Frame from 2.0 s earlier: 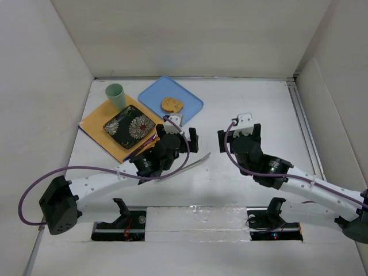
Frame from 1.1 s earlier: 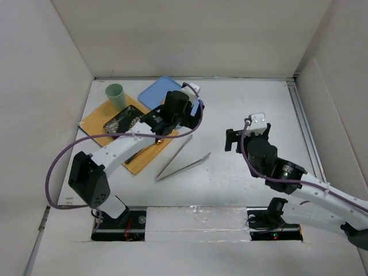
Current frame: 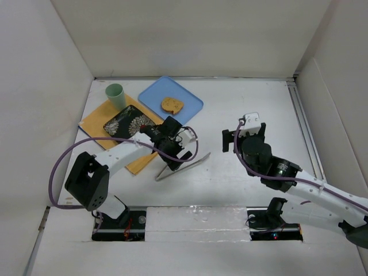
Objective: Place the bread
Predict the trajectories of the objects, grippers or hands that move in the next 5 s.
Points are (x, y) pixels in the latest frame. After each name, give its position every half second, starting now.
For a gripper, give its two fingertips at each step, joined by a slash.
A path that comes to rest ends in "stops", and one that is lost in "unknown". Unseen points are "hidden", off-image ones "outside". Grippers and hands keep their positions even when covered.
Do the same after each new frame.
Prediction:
metal tongs: (181, 161) (181, 161) (181, 161) (181, 161) (181, 159) (184, 153) (187, 140) (188, 125) (184, 117) (178, 114) (178, 116)
robot's left gripper: (166, 153)/(178, 169) (168, 157)/(179, 173) (169, 158)/(180, 174) (168, 159)/(179, 174) (171, 161)/(177, 169) (179, 154)/(185, 162) (180, 146)/(187, 153) (186, 129)/(194, 135) (178, 119)/(187, 124) (173, 117)/(182, 121) (175, 121)/(183, 126)

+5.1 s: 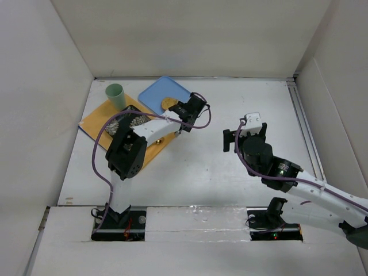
slice of bread: (172, 105) (171, 105) (169, 104) (153, 100) (135, 114) (129, 126) (131, 127) (130, 129) stops
metal tongs: (178, 116) (177, 116) (175, 116) (162, 115) (146, 128) (141, 139) (143, 139) (144, 139) (145, 137) (161, 135) (181, 141)
robot's left gripper: (175, 122)/(183, 126) (176, 124)/(179, 126) (175, 122)/(177, 123) (161, 116)/(164, 117) (147, 134)/(149, 135) (141, 145)/(143, 146) (143, 144)/(145, 145) (142, 145)/(148, 146) (142, 144)/(148, 145) (151, 136)/(158, 137) (187, 143)/(194, 147)
robot's right gripper: (225, 133)/(249, 128) (225, 133)/(249, 128) (226, 133)/(249, 128) (226, 132)/(250, 128) (228, 132)/(251, 128) (228, 132)/(252, 128) (228, 132)/(252, 128) (229, 132)/(253, 128) (230, 132)/(253, 128) (230, 132)/(253, 128) (235, 131)/(259, 128)

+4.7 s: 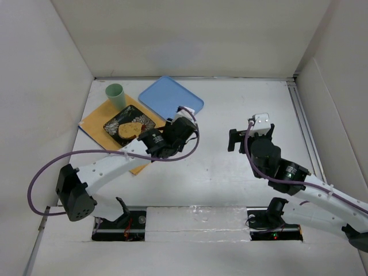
metal tongs: (171, 136) (187, 144) (189, 147) stops
robot's left gripper: (170, 138)/(178, 141) (184, 146)/(192, 150) (186, 148)/(193, 152) (184, 153)/(191, 158) (182, 151)/(191, 157) (179, 150)/(191, 157) (178, 146)/(192, 156) (180, 119)/(199, 128) (185, 133)/(206, 144) (169, 128)/(193, 134) (167, 129)/(191, 134)
robot's right gripper: (230, 131)/(254, 128) (240, 130)/(264, 129) (245, 132)/(269, 132) (244, 132)/(268, 132) (243, 132)/(267, 132) (243, 132)/(267, 131) (243, 132)/(267, 131) (241, 132)/(265, 131) (236, 133)/(259, 131) (229, 135)/(252, 131) (228, 135)/(251, 130)

